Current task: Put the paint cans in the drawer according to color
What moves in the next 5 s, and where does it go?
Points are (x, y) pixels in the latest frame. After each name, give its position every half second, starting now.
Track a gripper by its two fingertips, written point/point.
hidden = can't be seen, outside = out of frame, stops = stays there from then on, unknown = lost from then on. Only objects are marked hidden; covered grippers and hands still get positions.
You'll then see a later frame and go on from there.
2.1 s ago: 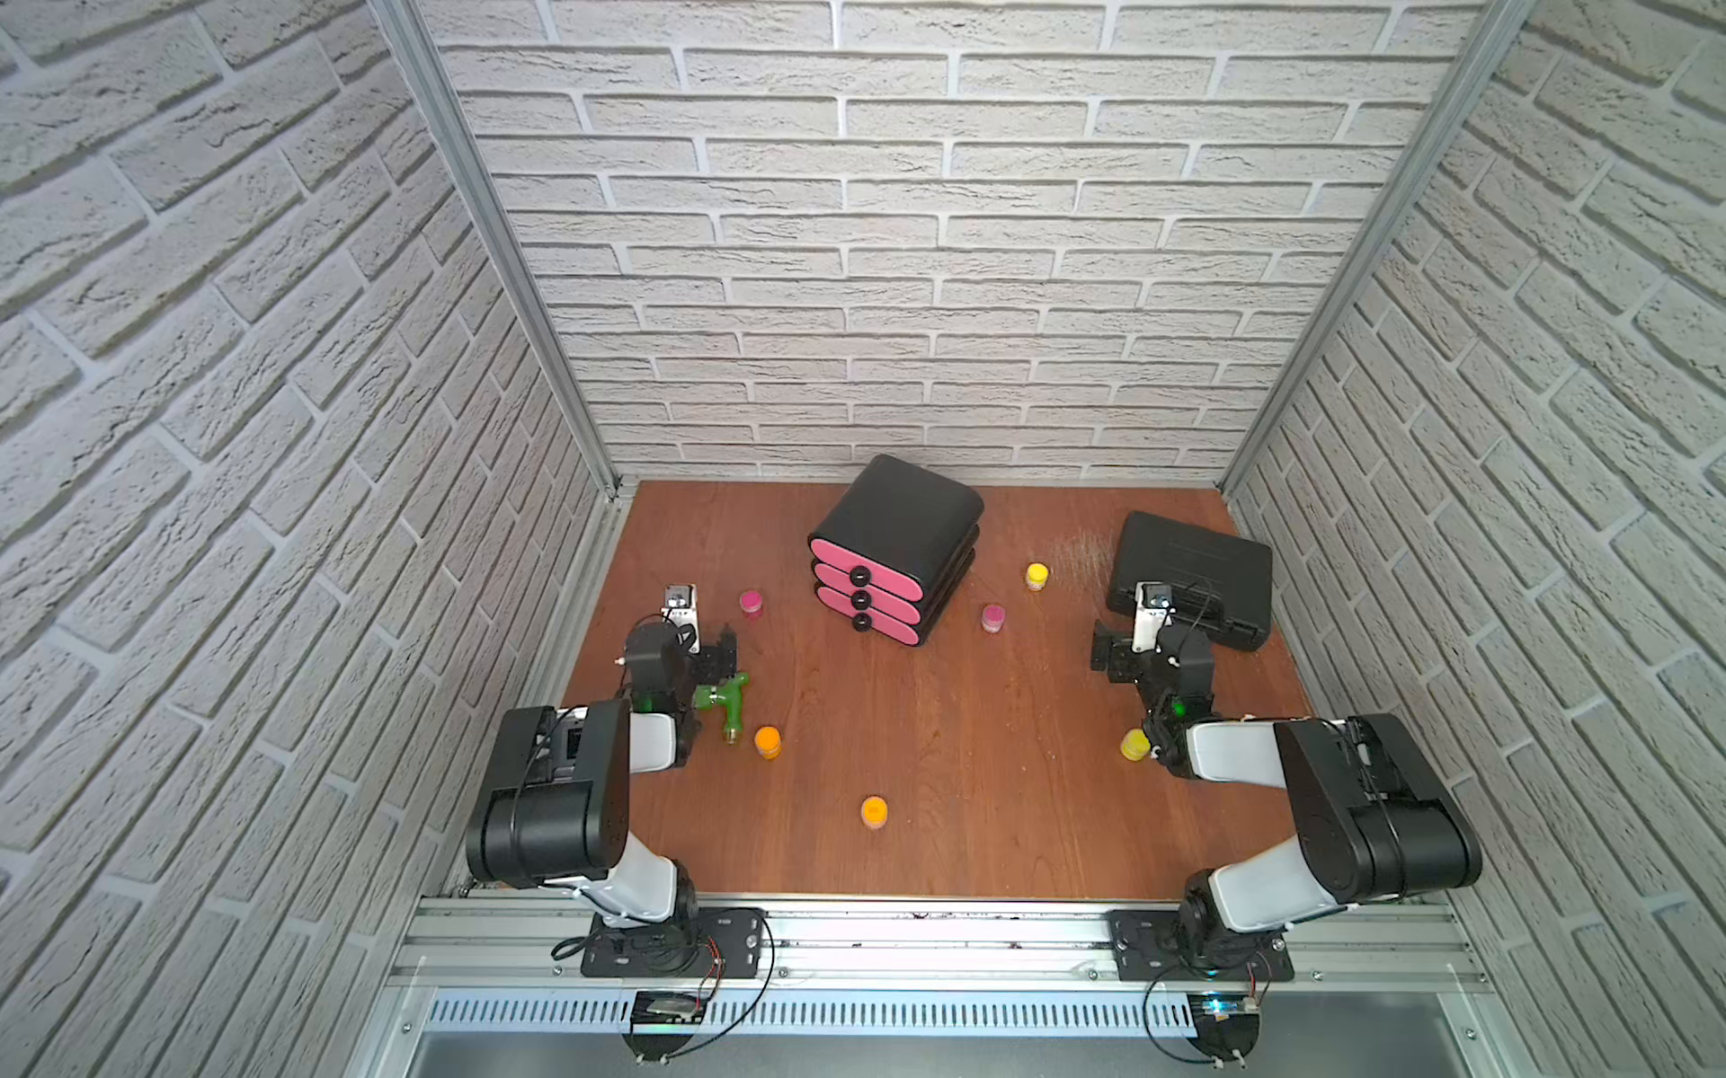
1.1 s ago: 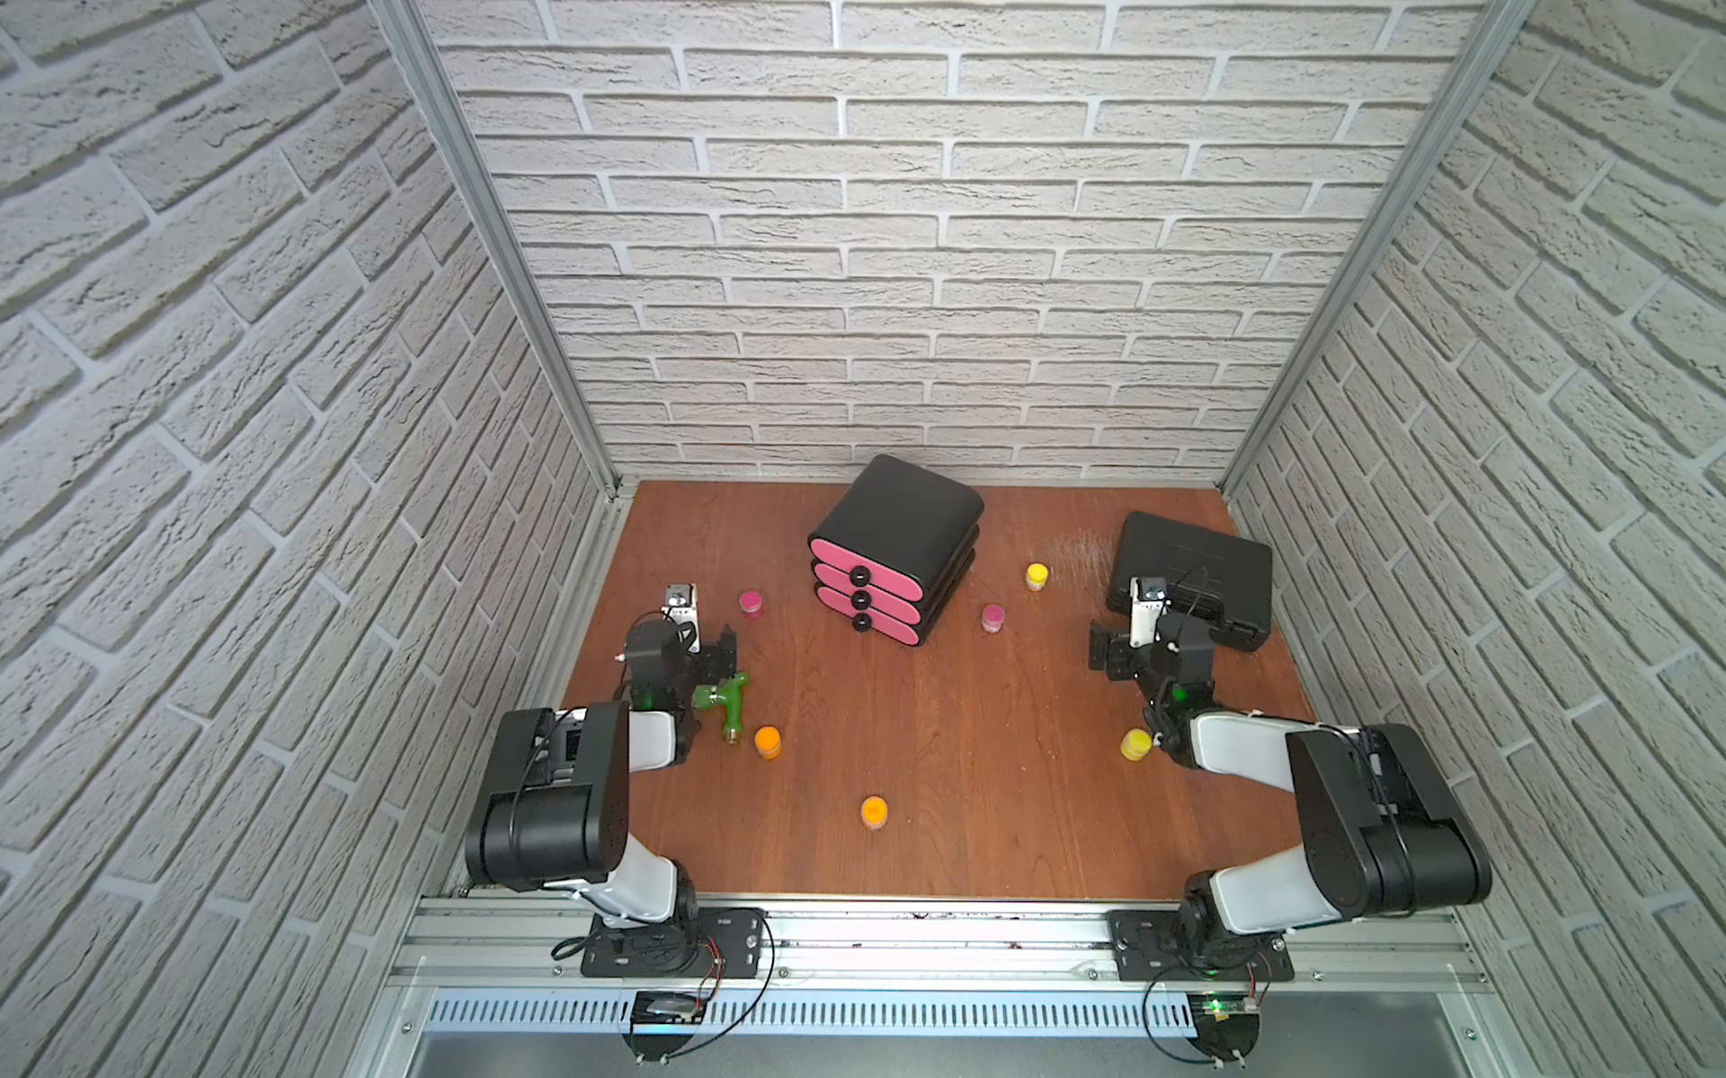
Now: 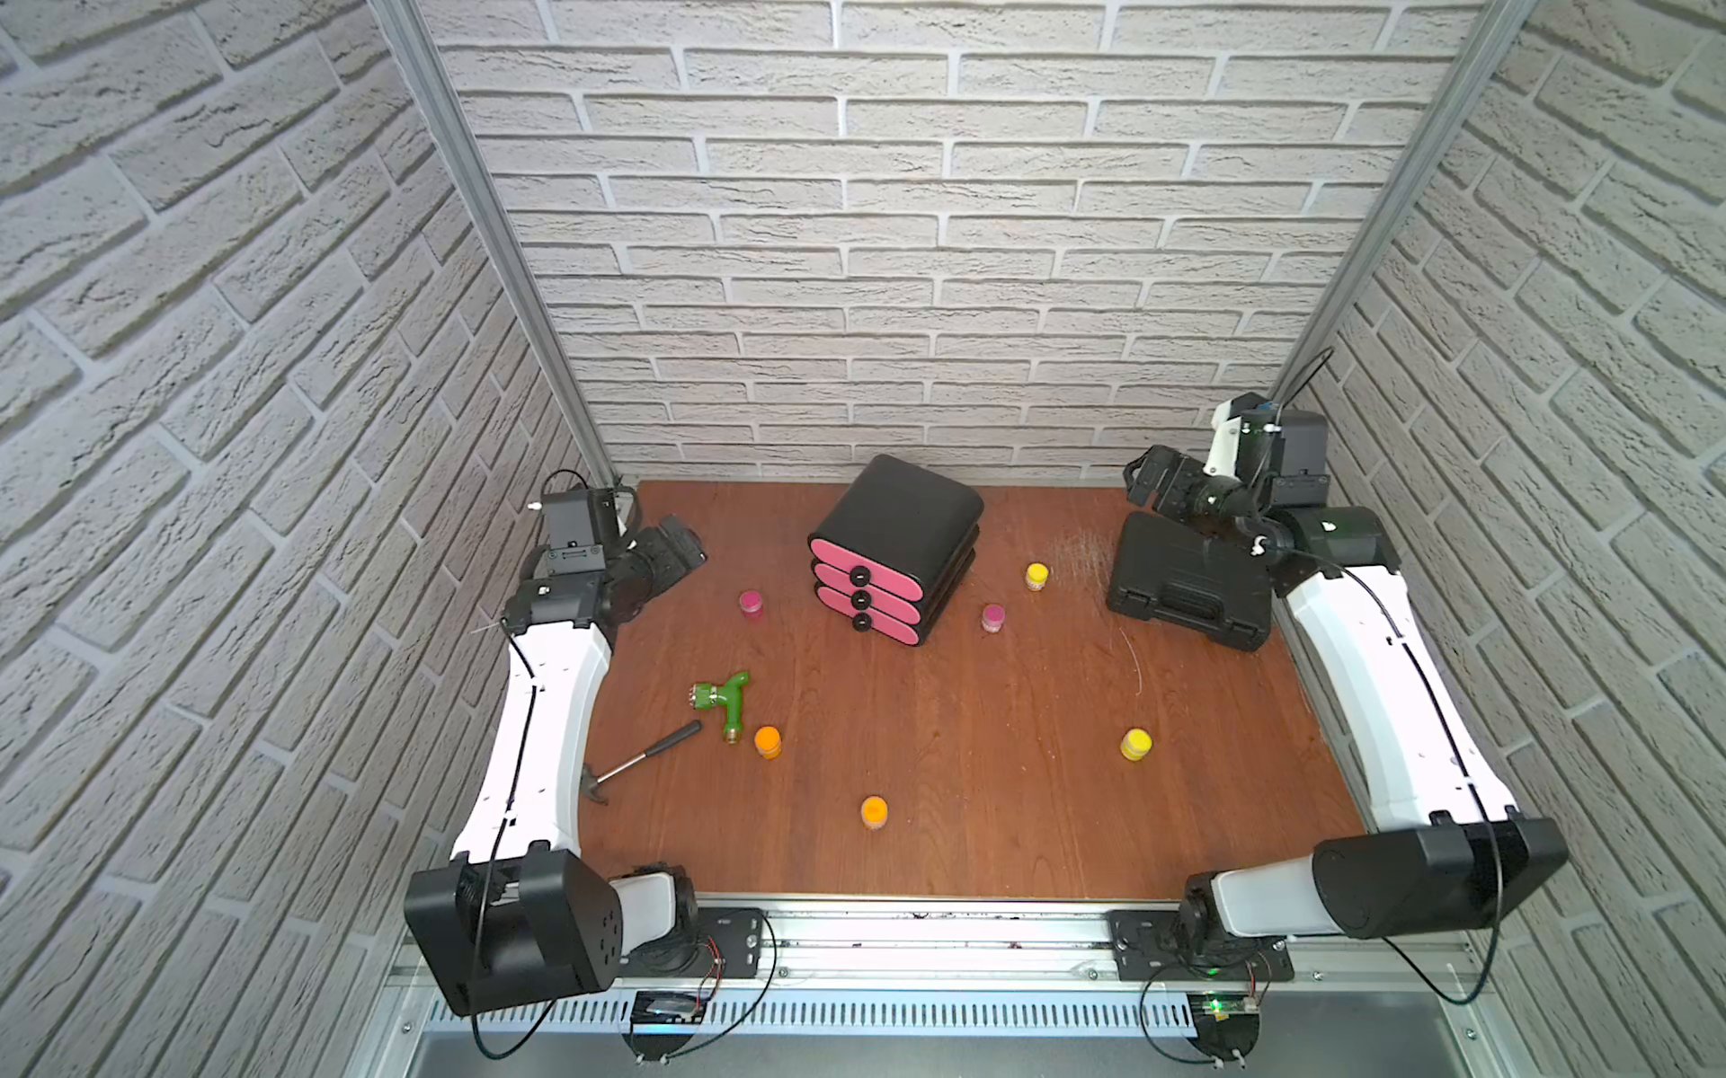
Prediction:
robot's left gripper: (644, 581)/(698, 539) (797, 606)/(830, 587) (820, 591)/(846, 579) (838, 580)/(863, 571) (852, 579)/(873, 571) (857, 581)/(872, 575) (850, 594)/(865, 588) (833, 626)/(854, 619) (768, 583)/(807, 572) (701, 581)/(734, 569) (727, 593)/(752, 586)
robot's right gripper: (1126, 470)/(1188, 499) (975, 516)/(1019, 528) (910, 463)/(943, 469) (894, 491)/(923, 495) (892, 495)/(919, 498) (894, 499)/(921, 502) (895, 500)/(922, 503) (894, 500)/(921, 503) (889, 508)/(932, 515) (977, 559)/(1040, 563) (1008, 645)/(1075, 646)

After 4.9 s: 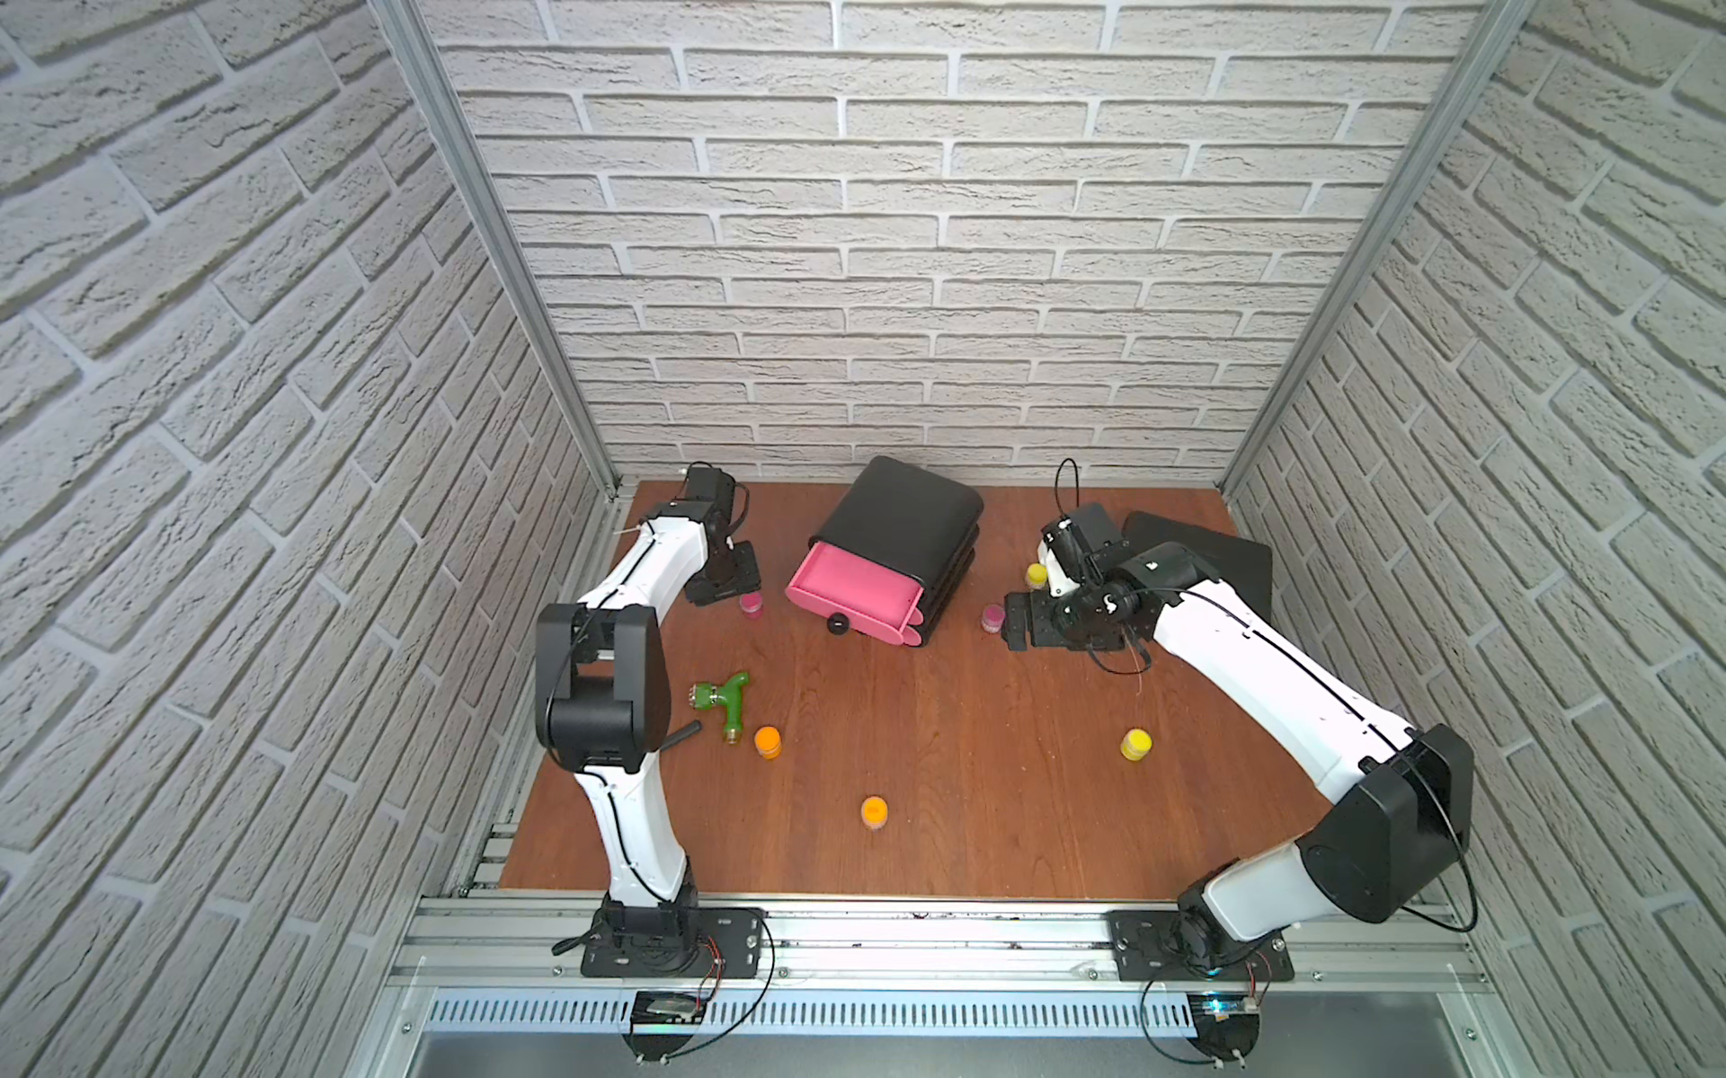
pink paint can: (750, 601) (750, 601) (750, 601) (750, 601) hidden hidden hidden hidden (833, 577) stops
robot's left gripper: (721, 595)/(750, 586) (734, 596)/(761, 587) (740, 604)/(766, 595) (743, 607)/(762, 600) (733, 568)/(754, 562) (793, 549)/(817, 548) (812, 565)/(835, 565) (824, 572)/(846, 571) (822, 567)/(852, 565) (758, 559)/(775, 551) (753, 600)/(771, 585)
robot's right gripper: (1004, 634)/(1070, 635) (1011, 635)/(1078, 635) (1013, 634)/(1081, 632) (1017, 631)/(1085, 630) (1012, 639)/(1079, 640) (1006, 640)/(1073, 644) (1009, 641)/(1076, 646) (1017, 638)/(1084, 643) (1012, 639)/(1079, 643) (987, 606)/(1027, 611) (982, 602)/(1018, 609)

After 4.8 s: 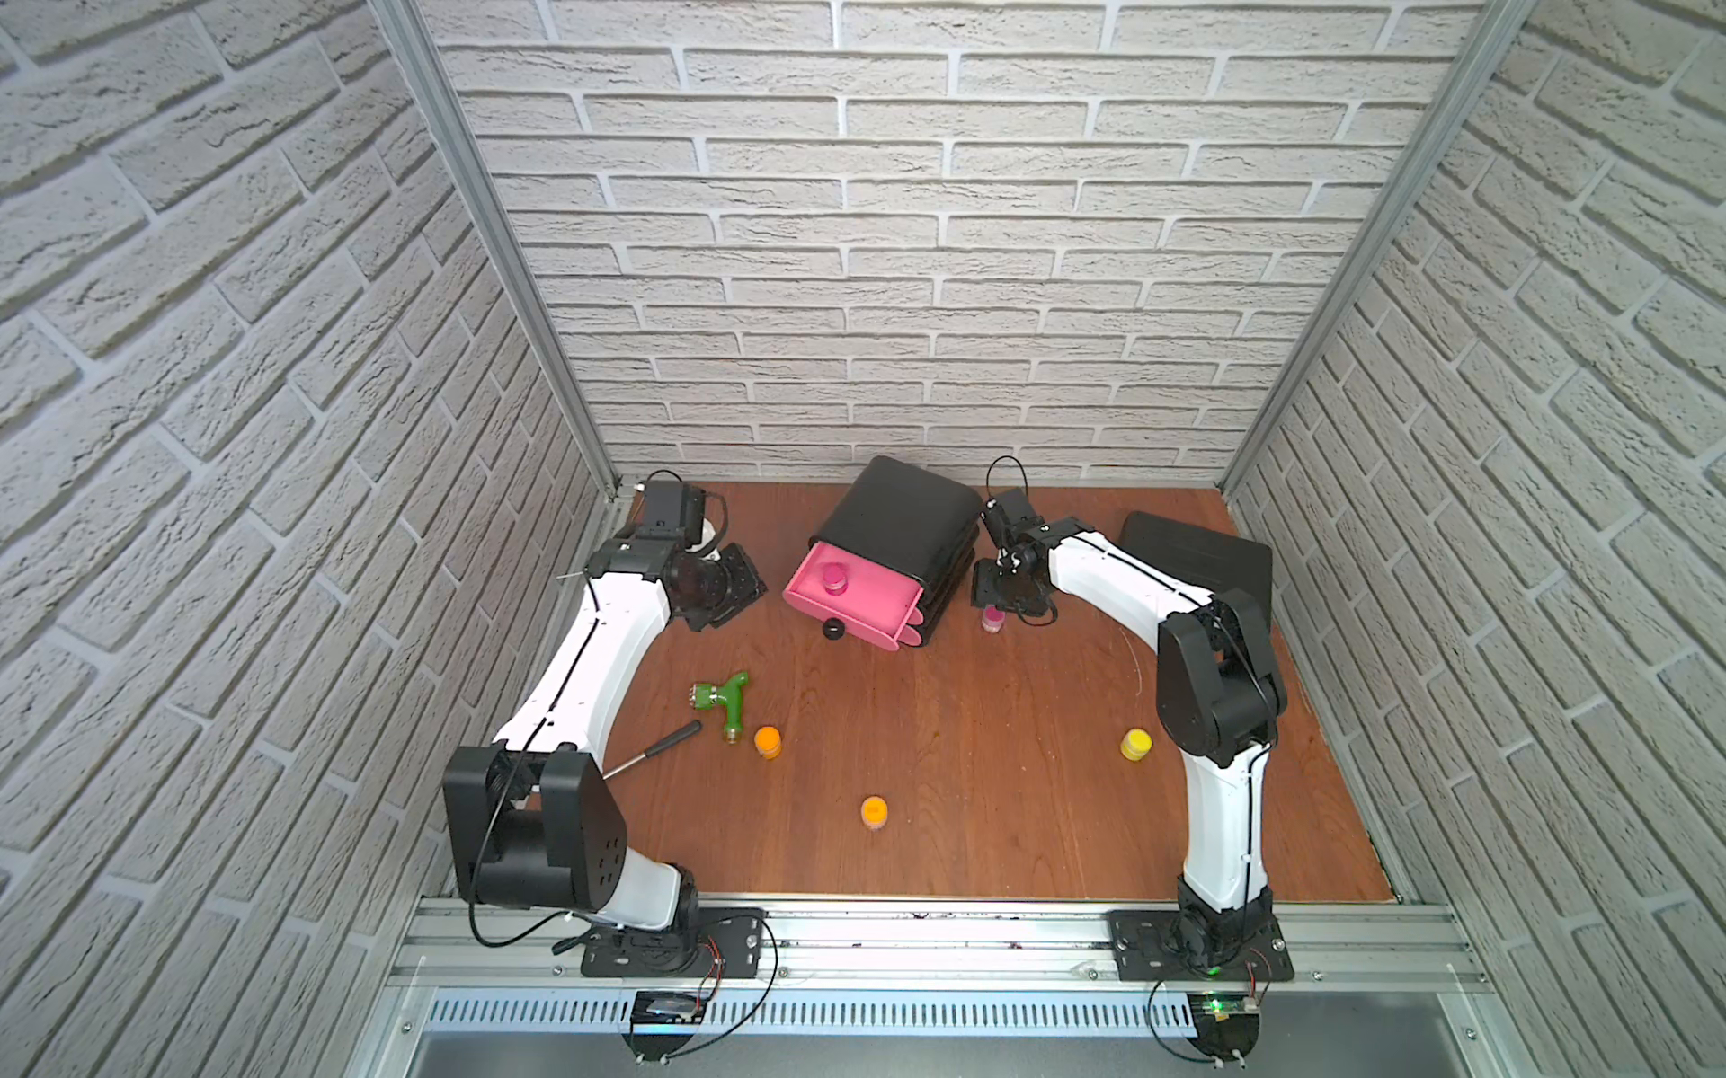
pink paint can: (992, 617) (992, 617) (992, 617) (1002, 604) (982, 590) hidden hidden hidden hidden (868, 593) hidden
robot's left gripper: (748, 601)/(766, 588) (757, 602)/(777, 585) (761, 605)/(784, 585) (762, 599)/(784, 580) (768, 588)/(788, 568) (762, 583)/(781, 561) (764, 582)/(779, 562) (766, 591)/(778, 575) (777, 611)/(783, 604) (808, 620)/(810, 617) (816, 613)/(818, 612)
robot's right gripper: (978, 599)/(1014, 605) (978, 607)/(1013, 613) (984, 610)/(1006, 614) (990, 606)/(1011, 609) (978, 574)/(1001, 575) (877, 570)/(900, 563) (852, 579)/(873, 567) (853, 587)/(875, 573) (847, 581)/(876, 565) (896, 527)/(925, 525) (904, 530)/(928, 529)

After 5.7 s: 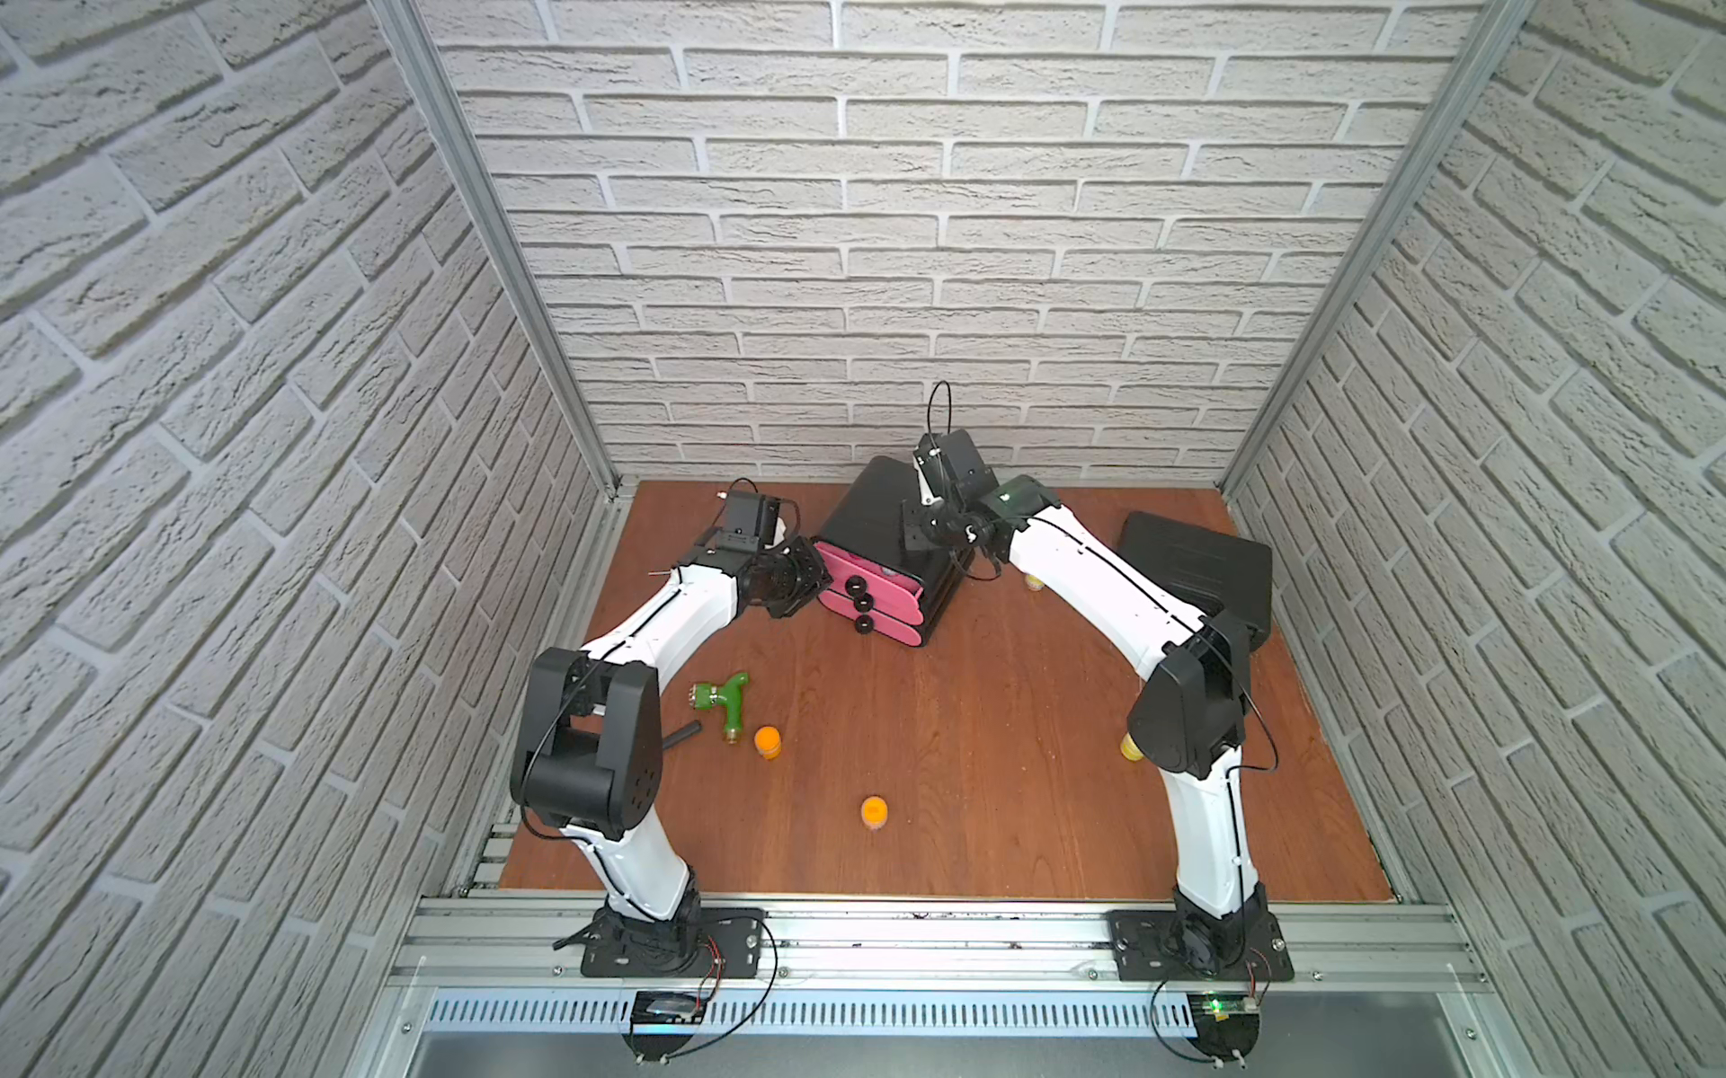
robot's left gripper: (831, 582)/(833, 580) (839, 577)/(842, 575) (848, 577)/(853, 572) (833, 606)/(848, 596) (852, 606)/(869, 599) (856, 603)/(871, 598) (857, 603)/(870, 598) (849, 619)/(855, 617) (832, 628)/(850, 623) (837, 607)/(859, 601) (843, 605)/(864, 600)

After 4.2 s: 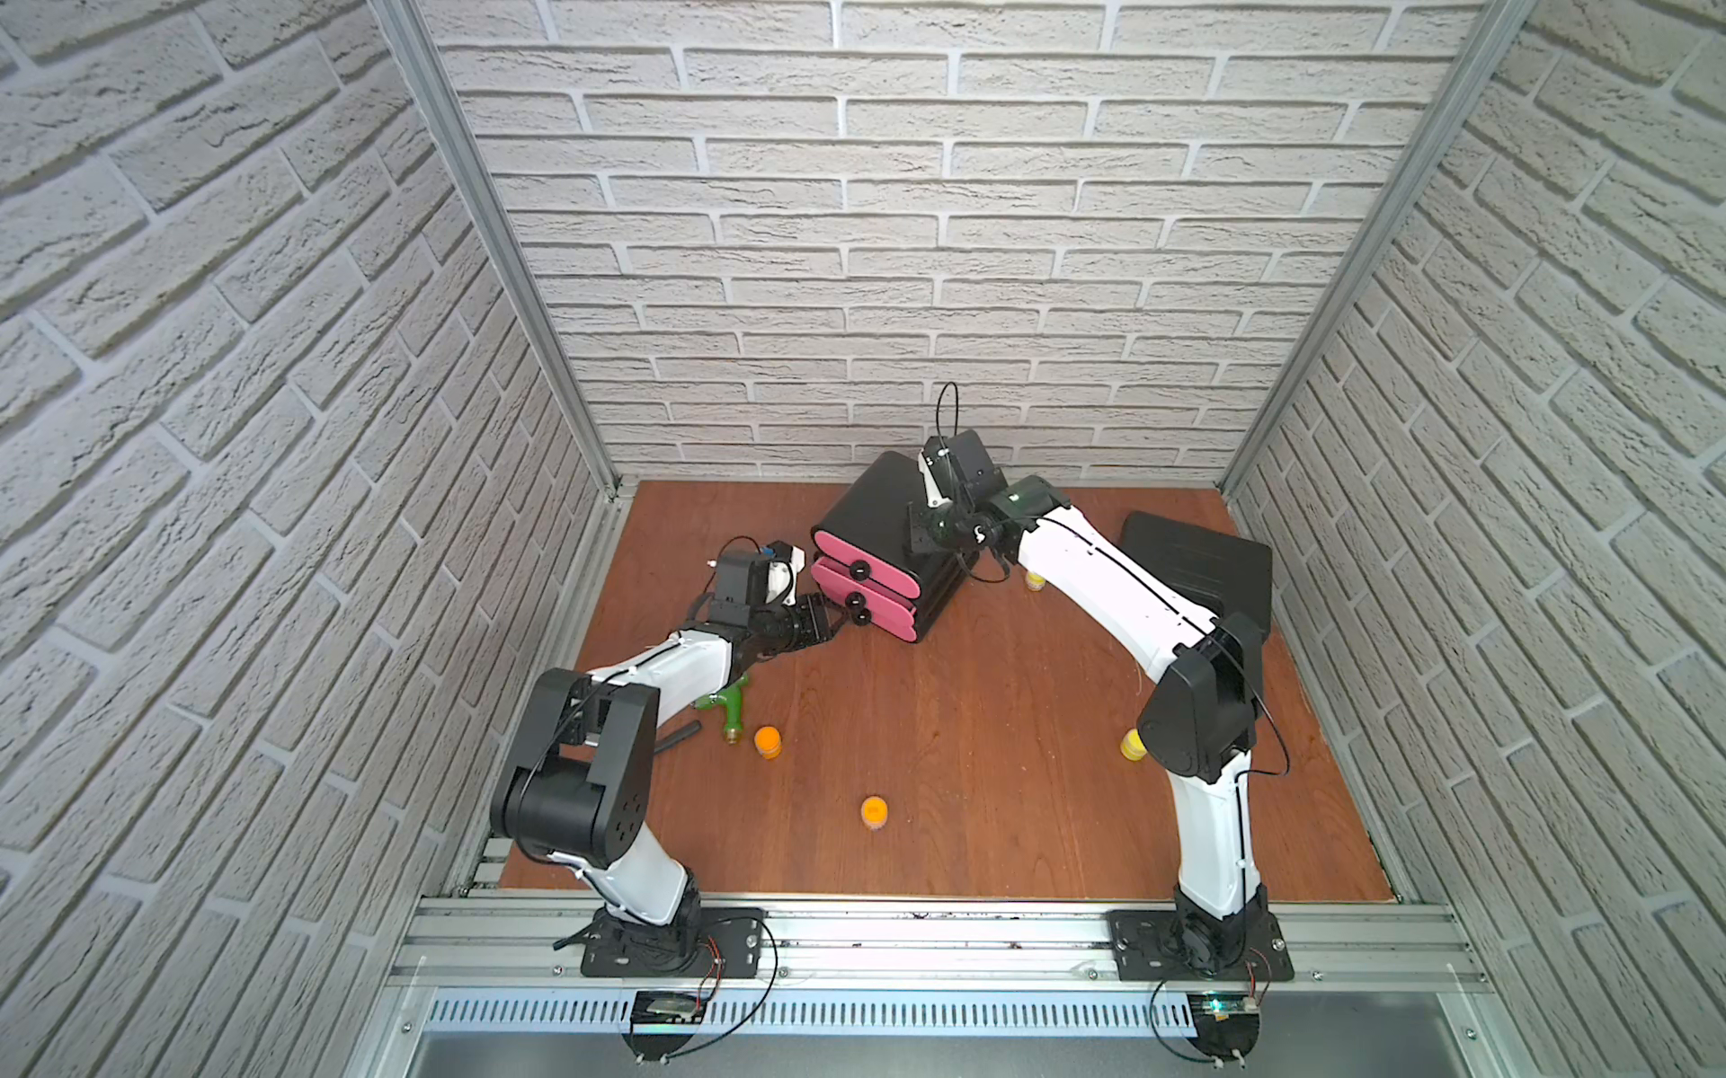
robot's left gripper: (830, 622)/(849, 615) (841, 603)/(861, 597) (848, 604)/(865, 599) (851, 604)/(863, 600) (837, 624)/(850, 620) (832, 629)/(846, 625) (821, 635)/(846, 629) (782, 659)/(810, 654) (758, 714)/(793, 713) (755, 742)/(793, 739) (757, 740)/(792, 737)
robot's right gripper: (907, 532)/(930, 532) (907, 533)/(931, 532) (908, 533)/(932, 532) (908, 533)/(932, 532) (908, 533)/(932, 532) (910, 534)/(934, 533) (907, 536)/(936, 536) (930, 562)/(986, 562) (978, 613)/(1045, 613) (985, 608)/(1054, 609) (993, 609)/(1062, 611)

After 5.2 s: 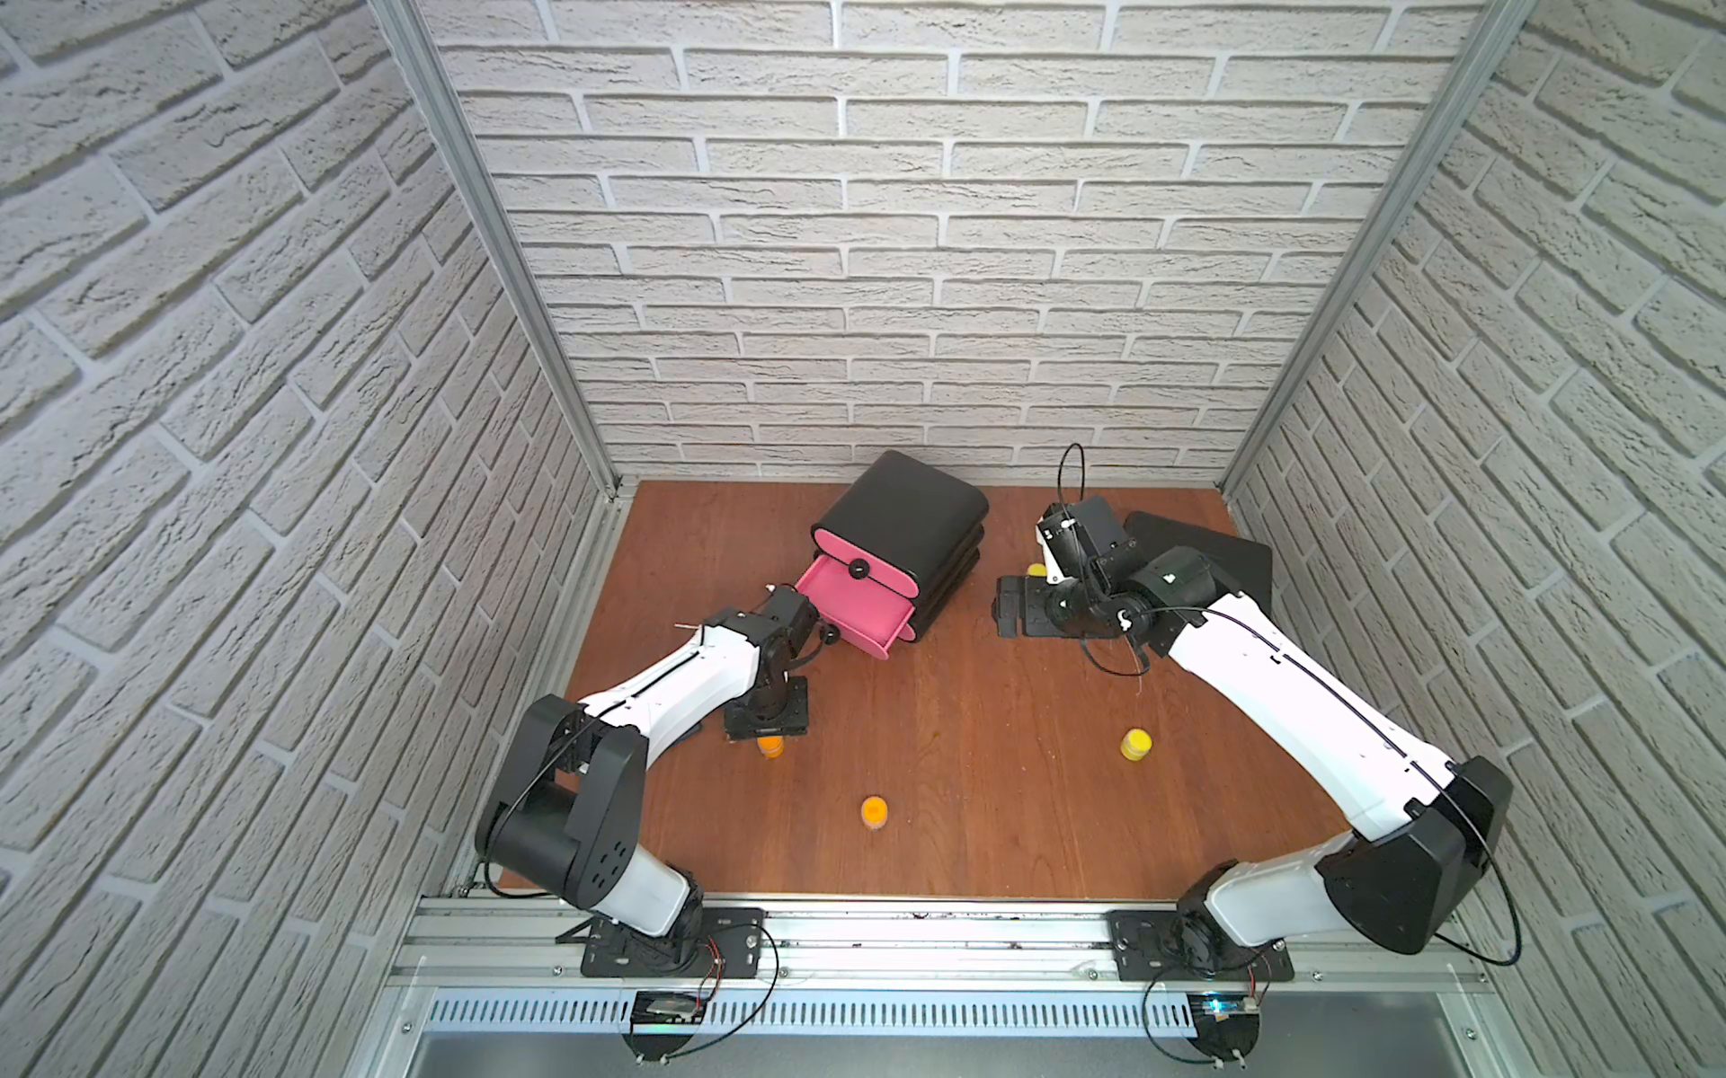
orange paint can: (769, 741) (769, 741) (771, 741) hidden hidden hidden hidden hidden (823, 590) stops
robot's left gripper: (756, 734)/(793, 731) (757, 743)/(788, 740) (760, 743)/(784, 741) (761, 635)/(785, 631) (786, 595)/(809, 592) (805, 592)/(826, 588) (812, 590)/(841, 585) (781, 570)/(811, 559) (717, 646)/(750, 619) stops
robot's right gripper: (995, 609)/(1065, 612) (996, 609)/(1066, 612) (997, 609)/(1066, 612) (1000, 652)/(1067, 652) (1011, 655)/(1080, 654) (1014, 660)/(1083, 656) (1015, 663)/(1085, 657) (947, 717)/(1001, 692) (862, 807)/(896, 763) (853, 825)/(884, 780) (864, 826)/(887, 792)

